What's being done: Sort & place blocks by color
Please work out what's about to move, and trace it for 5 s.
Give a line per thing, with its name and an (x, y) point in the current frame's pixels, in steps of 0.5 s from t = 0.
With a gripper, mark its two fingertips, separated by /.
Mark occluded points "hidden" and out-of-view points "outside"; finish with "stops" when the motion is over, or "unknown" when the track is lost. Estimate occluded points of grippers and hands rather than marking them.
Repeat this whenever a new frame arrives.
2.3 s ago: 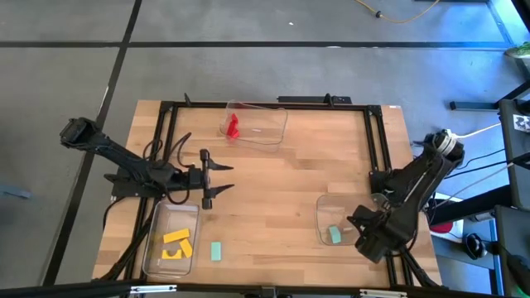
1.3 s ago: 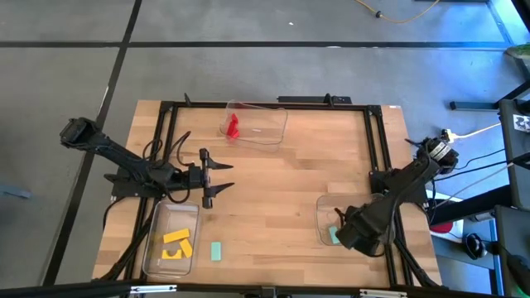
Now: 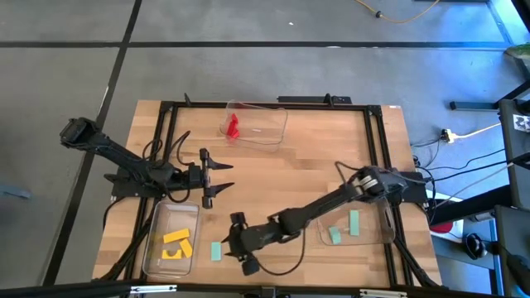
teal block: (216, 251) (216, 251) (221, 240) hidden hidden hidden hidden hidden hidden (294, 169) (291, 163)
robot's right gripper: (225, 253)/(223, 242) (215, 249)/(215, 249) (219, 244)/(219, 244) (244, 213)/(244, 213) (275, 195)/(275, 195) (282, 199)/(280, 188) (284, 207)/(278, 189) (285, 207)/(280, 194) (297, 190)/(295, 183) (292, 172)/(294, 165) (286, 167)/(288, 159)

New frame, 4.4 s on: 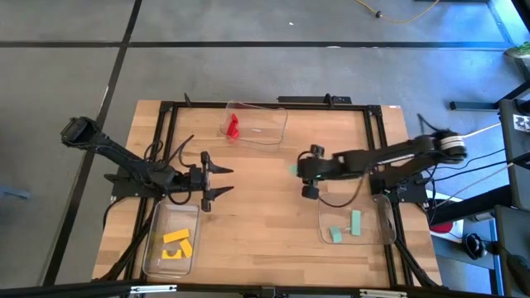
teal block: (294, 170) (292, 164) (291, 161) (294, 170) (321, 198) hidden (342, 223) stops
robot's left gripper: (233, 172)/(234, 187) (233, 169)/(234, 184) (233, 169)/(234, 184) (233, 169)/(234, 184) (233, 169)/(234, 184) (233, 169)/(234, 184) (233, 169)/(234, 184) (233, 169)/(234, 184) (232, 168)/(234, 183) (230, 167)/(232, 182) (212, 147)/(212, 148)
robot's right gripper: (298, 175)/(299, 168) (286, 167)/(288, 159) (286, 167)/(288, 159) (287, 169)/(288, 162) (324, 206)/(324, 198) (350, 227)/(353, 219) (351, 234)/(355, 222) (344, 212)/(348, 198) (326, 172)/(327, 169) (327, 150)/(328, 150) (331, 150)/(331, 150)

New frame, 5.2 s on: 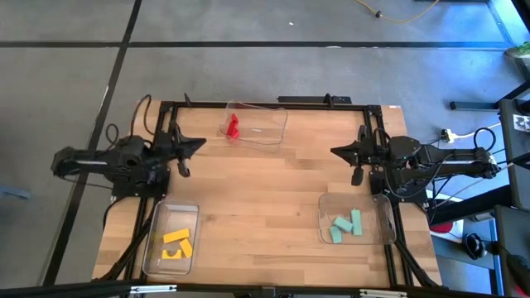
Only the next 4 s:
robot's left gripper: (207, 141)/(207, 141) (213, 151)/(213, 151) stops
robot's right gripper: (331, 151)/(331, 150) (331, 151)/(331, 151) (338, 154)/(338, 154) (333, 163)/(333, 163) stops

